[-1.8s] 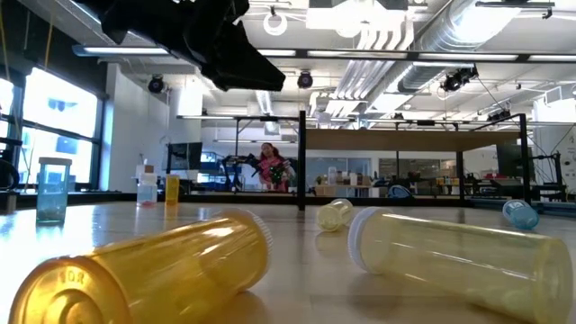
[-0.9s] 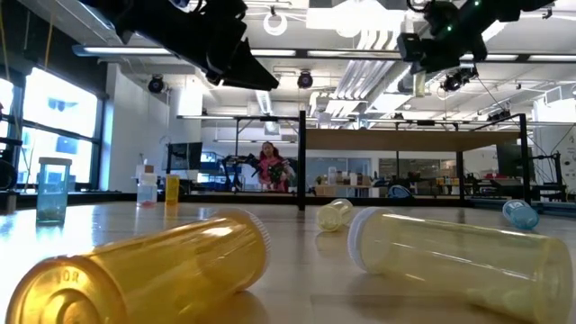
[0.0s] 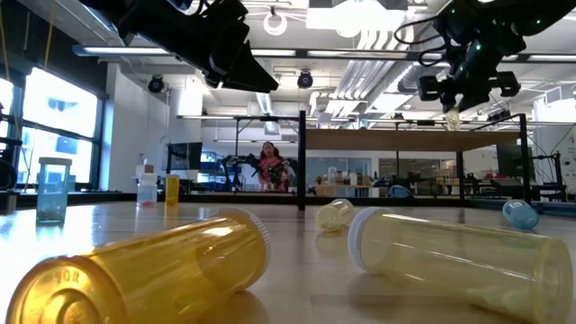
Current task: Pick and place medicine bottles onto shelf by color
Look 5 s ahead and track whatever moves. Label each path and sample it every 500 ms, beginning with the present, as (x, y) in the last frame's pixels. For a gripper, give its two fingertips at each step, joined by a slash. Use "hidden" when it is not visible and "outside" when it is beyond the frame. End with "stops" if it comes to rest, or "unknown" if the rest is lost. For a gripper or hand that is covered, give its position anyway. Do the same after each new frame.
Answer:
robot's left gripper: (271, 91)/(277, 88) (270, 91)/(276, 89) (270, 91)/(276, 89) (270, 91)/(277, 89) (269, 91)/(276, 89) (268, 92)/(275, 90) (269, 93)/(277, 88) (269, 96)/(276, 92) (267, 99)/(273, 96) (266, 105)/(273, 97) (265, 105)/(273, 97)
robot's right gripper: (444, 111)/(454, 111) (440, 117)/(450, 117) (441, 119)/(451, 119) (438, 117)/(454, 117) (433, 104)/(449, 105) (415, 83)/(427, 85) (406, 83)/(413, 90) (410, 66)/(415, 82) (407, 29)/(409, 54) (439, 12)/(439, 37) (508, 64)/(517, 85)

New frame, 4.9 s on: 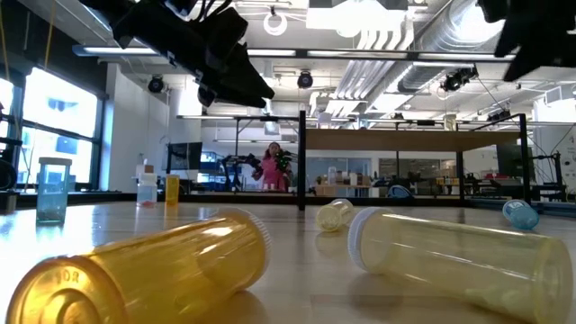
amber pill bottle: hidden hidden hidden hidden hidden hidden hidden hidden (539, 128) (443, 87) (387, 75)
robot's left gripper: (265, 105)/(273, 97) (265, 105)/(273, 97) (265, 105)/(273, 97) (265, 105)/(273, 97) (265, 105)/(273, 97) (268, 101)/(276, 92) (269, 98)/(277, 89) (269, 98)/(277, 89) (272, 97)/(278, 87) (276, 92)/(279, 78) (288, 63)/(291, 46)
robot's right gripper: (500, 60)/(508, 82) (548, 101)/(563, 117) outside outside outside outside outside outside (534, 144)/(540, 147) (439, 100)/(439, 108) (380, 89)/(379, 97)

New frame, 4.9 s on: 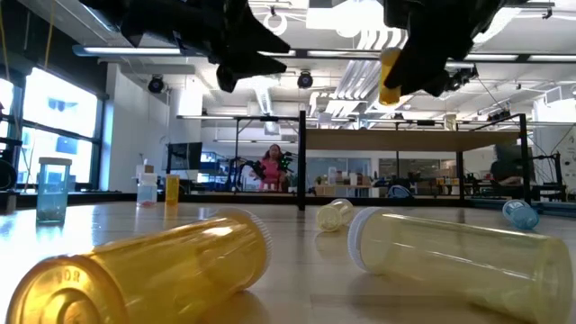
amber pill bottle: (391, 76) (371, 71) (362, 67) (356, 60) (351, 55) (350, 55) (349, 57) (348, 63) (341, 81) (337, 91) (338, 88)
robot's left gripper: (286, 68)/(290, 52) (309, 43)/(312, 26) (338, 72)/(342, 55) (352, 66)/(356, 47) (354, 60)/(358, 41) (355, 55)/(357, 45) (356, 53)/(357, 44) (354, 58)/(356, 50) (346, 78)/(349, 73) (340, 88)/(343, 85) (341, 86)/(344, 83)
robot's right gripper: (385, 90)/(385, 98) (361, 82)/(360, 90) (356, 77)/(355, 85) (352, 74)/(351, 82) (343, 62)/(342, 70) (342, 64)/(342, 72) (343, 65)/(342, 75) (378, 106)/(379, 119) (392, 60)/(391, 77) (368, 31)/(364, 41) (345, 60)/(346, 69)

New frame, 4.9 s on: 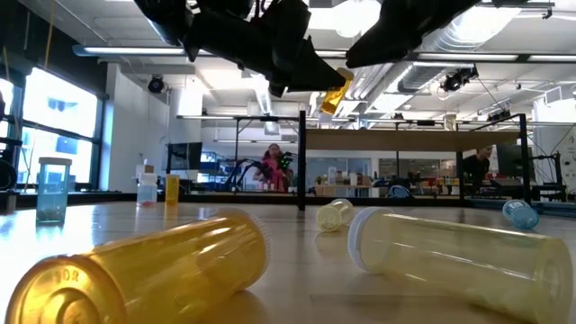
amber pill bottle: (337, 91) (342, 76) (344, 70) (344, 70) (344, 70) (355, 72) (373, 49) (390, 35) (396, 72) (403, 108) (405, 118)
robot's left gripper: (341, 87)/(344, 84) (345, 72)/(349, 69) (347, 65)/(351, 62) (346, 65)/(350, 63) (346, 66)/(351, 62) (340, 63)/(348, 57) (321, 54)/(328, 50) (310, 62)/(312, 53) (301, 83)/(303, 73) (296, 92)/(298, 83) (297, 92)/(298, 83)
robot's right gripper: (346, 58)/(347, 67) (342, 55)/(345, 68) (340, 52)/(342, 62) (341, 53)/(342, 60) (341, 55)/(343, 62) (351, 57)/(354, 63) (371, 35)/(374, 40) (386, 24)/(390, 27) (399, 64)/(404, 65) (394, 102)/(400, 103) (397, 117)/(403, 119)

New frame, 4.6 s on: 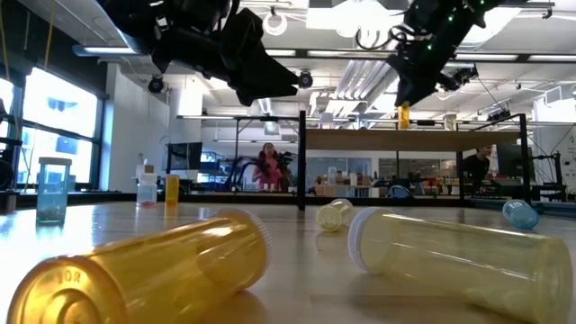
robot's left gripper: (297, 92)/(298, 83) (297, 92)/(298, 82) (297, 91)/(298, 82) (297, 91)/(298, 82) (276, 99)/(279, 91) (234, 131)/(239, 127) (183, 141)/(191, 140) (155, 150)/(167, 149) (141, 155)/(155, 155) (142, 166)/(156, 167) (140, 173)/(154, 175)
robot's right gripper: (397, 107)/(402, 109) (397, 118)/(403, 120) (397, 119)/(404, 122) (394, 114)/(405, 117) (391, 89)/(401, 93) (388, 59)/(396, 66) (384, 51)/(390, 59) stops

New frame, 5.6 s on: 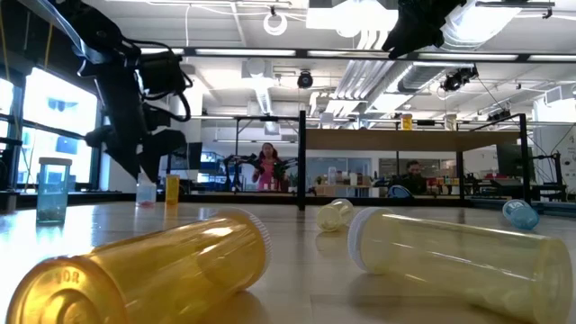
clear pill bottle with white cap: (147, 190) (146, 190) (175, 143) (212, 94) (249, 70) (282, 66) (307, 82) (322, 105) (326, 116) stops
robot's left gripper: (140, 178)/(154, 180) (143, 176)/(152, 179) (171, 127)/(181, 128) (211, 78)/(219, 77) (245, 61)/(253, 58) (279, 56)/(286, 53) (302, 77)/(309, 74) (320, 98)/(327, 96) (324, 111)/(331, 110) (323, 112)/(330, 110) (324, 110)/(334, 108)
robot's right gripper: (383, 51)/(390, 59) (383, 51)/(390, 59) (383, 51)/(390, 59) (383, 51)/(390, 59) (383, 51)/(390, 59) (389, 56)/(395, 64) (395, 63)/(402, 68) stops

